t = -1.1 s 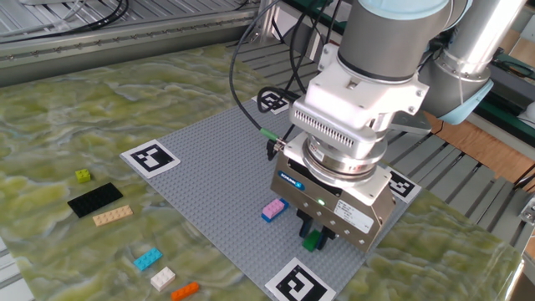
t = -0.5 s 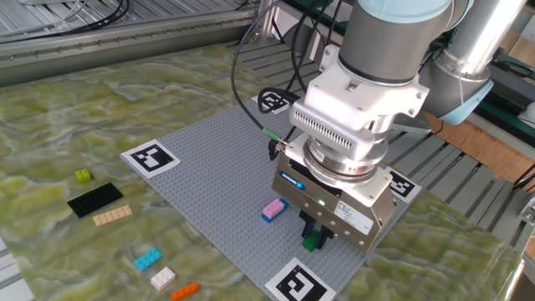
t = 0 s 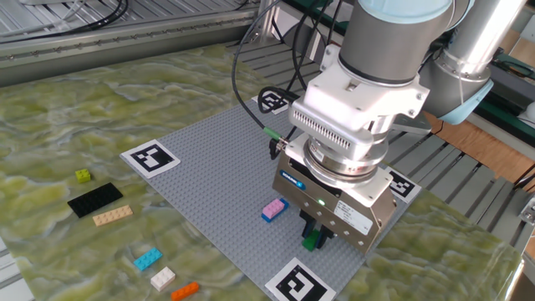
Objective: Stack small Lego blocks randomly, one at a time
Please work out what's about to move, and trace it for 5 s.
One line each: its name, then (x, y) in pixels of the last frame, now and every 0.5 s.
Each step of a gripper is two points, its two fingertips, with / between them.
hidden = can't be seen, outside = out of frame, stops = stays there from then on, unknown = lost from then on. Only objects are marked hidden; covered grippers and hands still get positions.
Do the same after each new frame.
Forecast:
robot gripper: (304, 237)/(318, 247) (304, 237)/(317, 248) (302, 239)/(316, 249) (302, 239)/(315, 249) (301, 239)/(314, 250) (301, 240)/(314, 251) (300, 241)/(313, 252) (300, 237)/(315, 248) (296, 231)/(326, 251) (306, 228)/(336, 248) (310, 232)/(341, 253)

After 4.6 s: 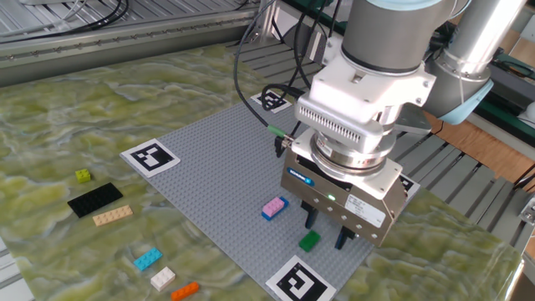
robot gripper: (308, 227)/(338, 247) (311, 234)/(341, 254) (314, 238)/(342, 258) (317, 242)/(342, 261) (317, 243)/(342, 263) (314, 242)/(341, 263) (311, 241)/(340, 263) (310, 242)/(339, 263) (312, 234)/(343, 256) (311, 232)/(345, 257) (290, 231)/(309, 245)

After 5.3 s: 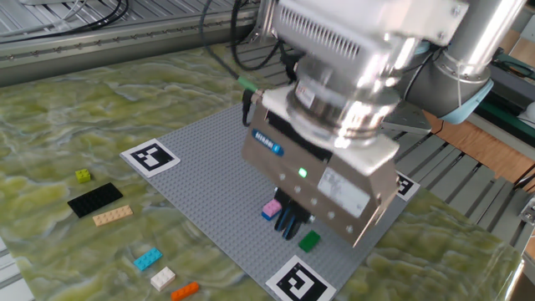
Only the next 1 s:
robot gripper: (278, 230)/(287, 238) (282, 214)/(292, 222) (274, 222)/(284, 232)

